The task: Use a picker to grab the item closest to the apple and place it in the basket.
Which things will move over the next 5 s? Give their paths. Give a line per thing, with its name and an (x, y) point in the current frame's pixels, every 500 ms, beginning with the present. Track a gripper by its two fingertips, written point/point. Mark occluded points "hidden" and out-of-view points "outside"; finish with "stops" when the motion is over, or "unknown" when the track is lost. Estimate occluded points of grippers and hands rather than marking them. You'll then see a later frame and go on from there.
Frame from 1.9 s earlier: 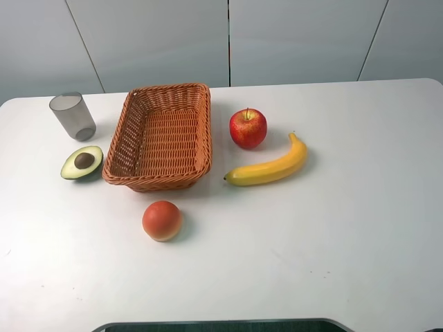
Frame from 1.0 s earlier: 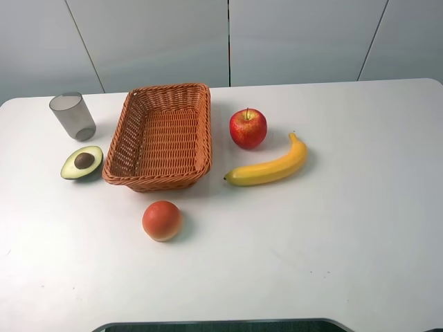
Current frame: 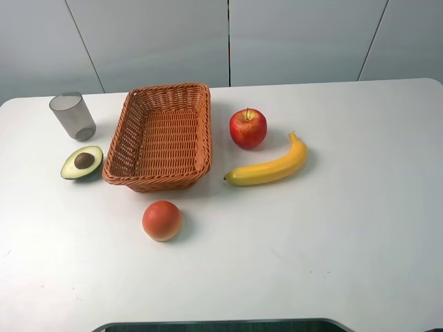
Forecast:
yellow banana: (272, 168) (272, 168) (272, 168) (272, 168) (272, 168) (272, 168) (272, 169) (272, 176) (272, 181) (280, 177) (299, 169)
black robot gripper: outside outside (354, 122)/(424, 124) (280, 140)/(335, 147) (268, 150)/(317, 162) (264, 158)/(310, 171) (264, 164)/(307, 176) (269, 169)/(299, 176) (272, 171)/(293, 175) (279, 168)/(302, 171) (296, 159)/(320, 161)

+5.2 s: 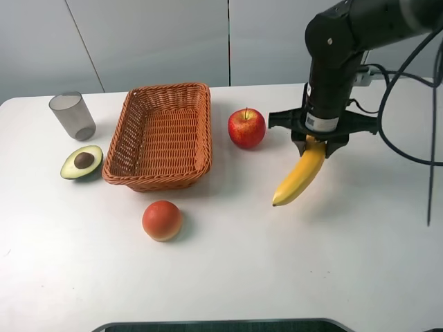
yellow banana: (305, 167) (312, 152) (263, 143) (203, 124) (185, 114) (166, 104) (167, 109) (170, 117) (173, 119) (176, 122) (178, 123)
black robot gripper: (302, 156)/(326, 158) (301, 141)/(329, 136) (248, 133)/(275, 123) (189, 115)/(214, 106) (173, 103)/(195, 97) (156, 91)/(177, 87) (152, 95)/(183, 89) (156, 101)/(198, 92) (206, 104)/(254, 95) (256, 107)/(309, 97) (339, 118)/(392, 113)

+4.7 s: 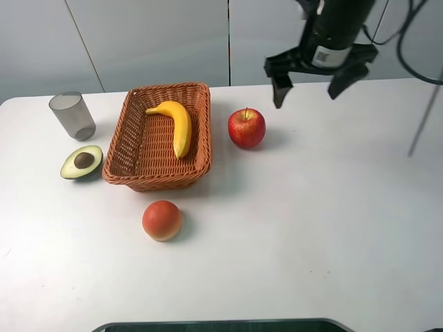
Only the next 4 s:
black robot gripper: (278, 108)/(333, 98) (386, 126)/(439, 125) outside outside outside outside outside outside outside

